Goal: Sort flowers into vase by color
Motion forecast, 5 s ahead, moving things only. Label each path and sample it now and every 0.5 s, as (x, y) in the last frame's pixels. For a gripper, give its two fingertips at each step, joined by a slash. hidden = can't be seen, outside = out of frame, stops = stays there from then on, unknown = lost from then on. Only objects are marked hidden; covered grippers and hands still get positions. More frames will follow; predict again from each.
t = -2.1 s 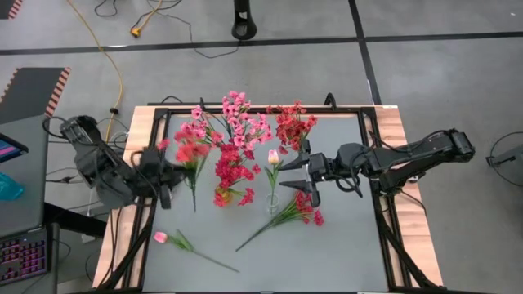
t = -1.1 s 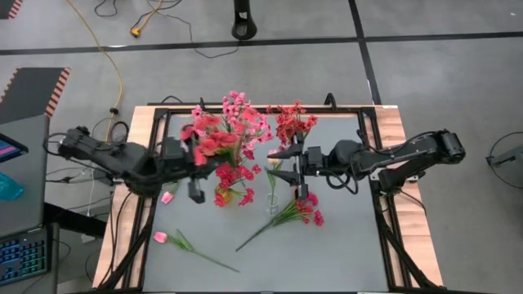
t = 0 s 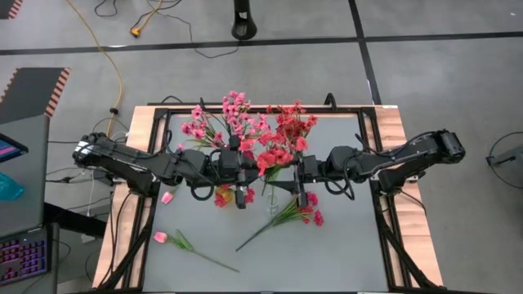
coral red flower bunch: (274, 157) (274, 157) (281, 161) (294, 153) (325, 146) (326, 141) (318, 137) (311, 133) (306, 135) (298, 137) (295, 138)
robot's left gripper: (271, 166)/(272, 167) (272, 166)/(272, 168) (276, 167)/(276, 169) (267, 164)/(268, 174) (246, 161)/(247, 171) (246, 164)/(246, 174) stops
robot's right gripper: (268, 182)/(267, 167) (268, 180)/(267, 167) (267, 175)/(267, 172) (276, 171)/(275, 168) (309, 159)/(309, 156) (307, 147)/(308, 145) (306, 141)/(307, 138) (306, 142)/(306, 140) (306, 144)/(307, 142) (298, 151)/(299, 149) (297, 152)/(299, 149)

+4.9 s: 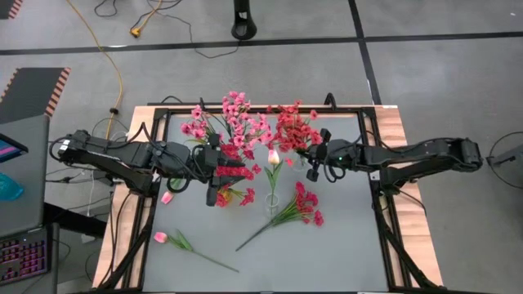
robot's left gripper: (245, 165)/(245, 175) (243, 169)/(243, 179) (236, 176)/(236, 186) (217, 185)/(218, 193) (202, 199)/(204, 207) (184, 185)/(189, 191) (178, 171)/(184, 176) (181, 167)/(186, 172) (181, 167)/(186, 172) (181, 170)/(184, 173) (182, 174)/(183, 174)
robot's right gripper: (297, 152)/(299, 150) (298, 154)/(300, 146) (303, 157)/(306, 146) (308, 167)/(311, 156) (309, 174)/(311, 162) stops

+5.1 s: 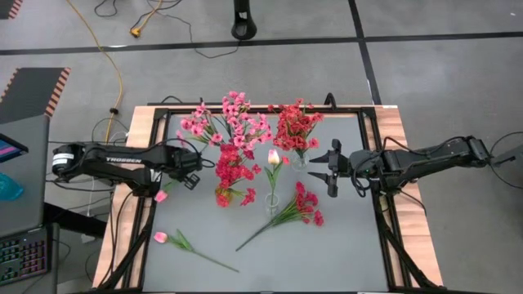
pink tulip: (177, 178) (171, 192) (166, 211) (160, 236) (166, 243) (175, 246) (185, 249) (185, 249) (185, 249) (186, 248) (193, 259)
robot's left gripper: (182, 173)/(182, 173) (180, 181)/(180, 181) (172, 209)/(172, 209) (163, 236)/(163, 236) (183, 248)/(183, 248) (198, 245)/(198, 245) (200, 244)/(200, 244) (200, 244)/(200, 244) (201, 244)/(201, 244) (203, 240)/(206, 240) (207, 232)/(211, 232)
robot's right gripper: (308, 173)/(310, 161) (308, 173)/(310, 161) (308, 173)/(310, 161) (301, 188)/(301, 174) (290, 212)/(288, 197) (260, 225)/(258, 210) (230, 239)/(228, 224) (213, 241)/(211, 227) (212, 237)/(212, 231) (213, 235)/(213, 233) (218, 242)/(217, 240)

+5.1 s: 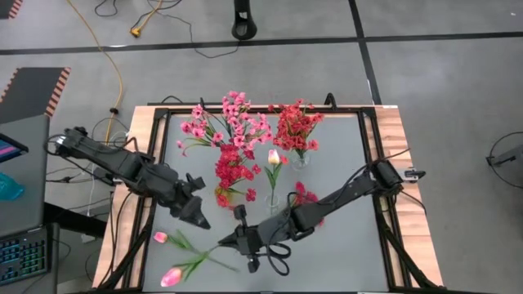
pink tulip: (195, 262) (209, 247) (233, 224) (258, 201) (276, 183) (269, 185) (265, 177) (266, 189) stops
robot's left gripper: (207, 227)/(210, 228) (207, 213)/(206, 218) (210, 200)/(209, 208) (213, 187)/(213, 196) (213, 187)/(213, 195) (212, 187)/(213, 196) (212, 187)/(213, 196) (212, 189)/(212, 198) (208, 197)/(209, 205) (200, 232)/(205, 236) (186, 255)/(194, 256)
robot's right gripper: (220, 242)/(220, 240) (242, 232)/(242, 230) (281, 210)/(280, 207) (278, 193)/(278, 191) (268, 194)/(268, 192) (266, 192)/(266, 189) (266, 191)/(266, 185) (266, 197)/(268, 183) (281, 206)/(281, 191) (286, 205)/(285, 190) (286, 206)/(286, 191)

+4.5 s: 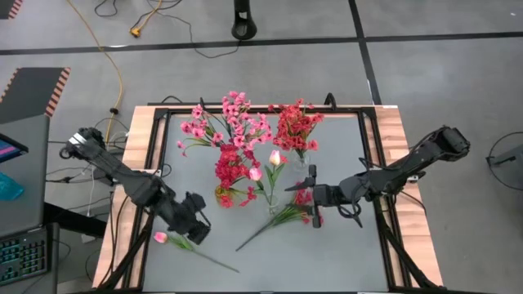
pink tulip: (190, 248) (190, 248) (190, 248) (190, 248) (190, 248) (190, 244) (194, 237) (195, 235) (196, 236) (202, 238) (226, 250)
robot's left gripper: (200, 232)/(205, 236) (186, 255)/(194, 256) (191, 250)/(199, 251) (191, 250)/(199, 251) (185, 251)/(193, 250) (185, 245)/(193, 244) (194, 235)/(202, 235) (195, 235)/(201, 235) (197, 235)/(198, 235) (202, 239)/(202, 239) (224, 256)/(224, 256)

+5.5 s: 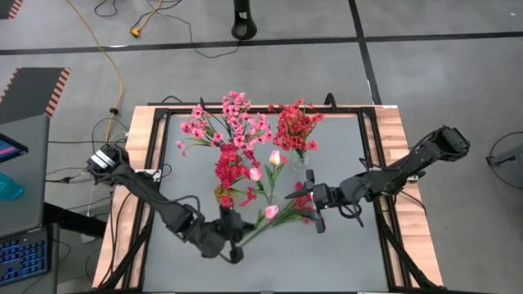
pink tulip: (260, 224) (271, 207) (274, 197) (276, 193) (278, 192) (282, 195) (285, 197) (285, 200) stops
robot's left gripper: (257, 227)/(257, 227) (275, 208)/(275, 208) (280, 195)/(280, 195) (280, 190)/(280, 190) (278, 188)/(278, 188) (274, 180)/(278, 188) (272, 190)/(276, 201) (273, 210)/(275, 221) (266, 221)/(269, 231) (271, 224)/(275, 232) (270, 216)/(274, 224)
robot's right gripper: (288, 212)/(285, 197) (288, 212)/(285, 197) (288, 212)/(285, 197) (288, 212)/(285, 197) (288, 212)/(285, 197) (288, 212)/(285, 197) (288, 212)/(286, 197) (301, 214)/(298, 199) (317, 226)/(312, 210) (320, 229)/(313, 214) (320, 229)/(313, 214)

